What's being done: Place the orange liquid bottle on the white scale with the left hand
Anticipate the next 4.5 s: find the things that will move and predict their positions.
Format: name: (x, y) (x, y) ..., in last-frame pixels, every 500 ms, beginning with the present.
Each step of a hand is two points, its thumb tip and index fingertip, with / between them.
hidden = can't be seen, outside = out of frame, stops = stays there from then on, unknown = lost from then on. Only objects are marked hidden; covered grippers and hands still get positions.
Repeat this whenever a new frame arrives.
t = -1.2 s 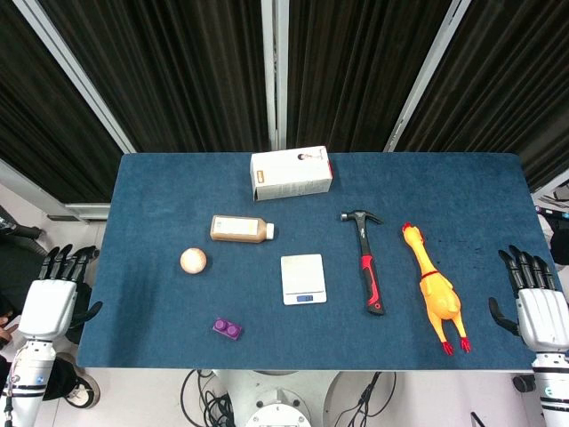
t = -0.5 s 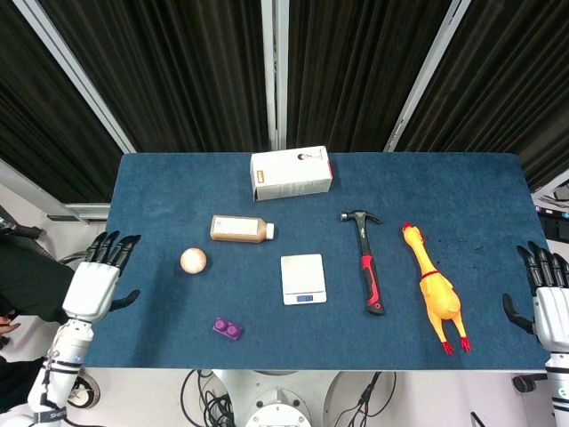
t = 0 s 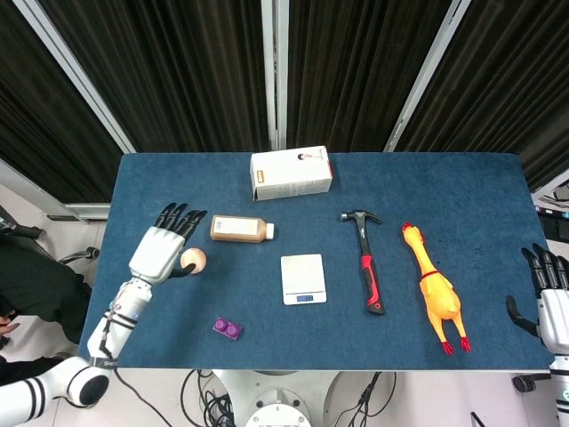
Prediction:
orange liquid bottle with white cap: (241, 229) (241, 229) (241, 229) (248, 230) (275, 246) (302, 267) (317, 279) stops
left robot hand: (195, 265)/(206, 212) (227, 251)/(234, 200) (235, 247)/(240, 205) (243, 246)/(247, 212) (265, 262)/(272, 226) (288, 281)/(300, 245) (301, 292)/(316, 256) (294, 286)/(315, 239) (225, 278)/(238, 226) (129, 286)/(129, 230)
right robot hand: (509, 296)/(522, 249) (518, 297)/(534, 250) (523, 297)/(540, 250) (523, 297)/(540, 249) (522, 297)/(539, 250) (525, 298)/(542, 252) (528, 300)/(547, 254) (526, 300)/(544, 254) (518, 299)/(534, 253) (507, 299)/(519, 252)

